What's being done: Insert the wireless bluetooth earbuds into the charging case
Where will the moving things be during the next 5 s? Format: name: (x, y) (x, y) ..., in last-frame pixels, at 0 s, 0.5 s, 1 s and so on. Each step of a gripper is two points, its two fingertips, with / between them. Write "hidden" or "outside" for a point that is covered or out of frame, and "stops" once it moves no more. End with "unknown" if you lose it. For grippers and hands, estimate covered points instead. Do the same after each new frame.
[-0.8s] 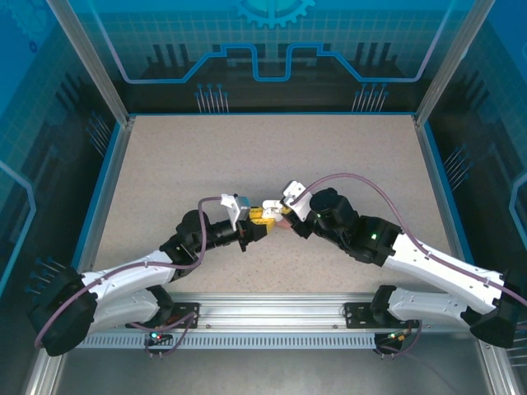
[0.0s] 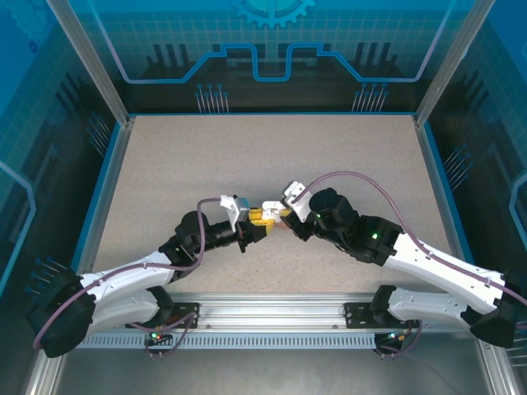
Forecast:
robot's right gripper: (284, 212)/(290, 205) (282, 212)/(288, 206) (280, 210)/(286, 204) (280, 212)/(287, 205) (279, 215)/(290, 204) (280, 211)/(296, 197) (300, 199)/(315, 190) (290, 213)/(304, 204) (287, 212)/(301, 204) (284, 212)/(298, 203) (284, 209)/(303, 193)

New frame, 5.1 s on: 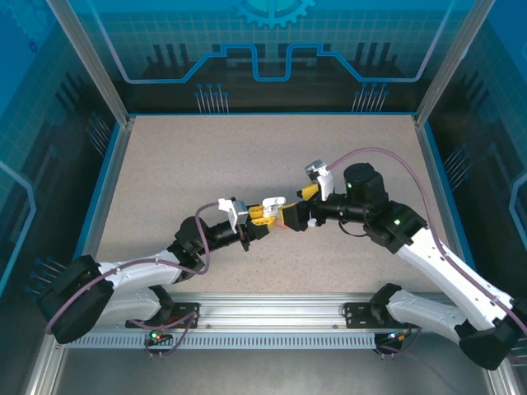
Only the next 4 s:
white charging case: (274, 207) (273, 208) (271, 211) (265, 211) (257, 215) (254, 219) stops
robot's left gripper: (273, 212)/(275, 217) (272, 212)/(274, 217) (271, 213)/(273, 218) (258, 210)/(261, 213) (251, 217)/(255, 217) (253, 225)/(257, 225) (235, 215)/(251, 216) (186, 185)/(215, 187) (167, 195)/(195, 194)
robot's right gripper: (280, 210)/(298, 194) (269, 216)/(282, 202) (275, 219)/(286, 202) (304, 206)/(332, 197) (311, 211)/(338, 205) (310, 214)/(337, 208) (319, 206)/(347, 201) (353, 196)/(384, 197) (346, 193)/(374, 191)

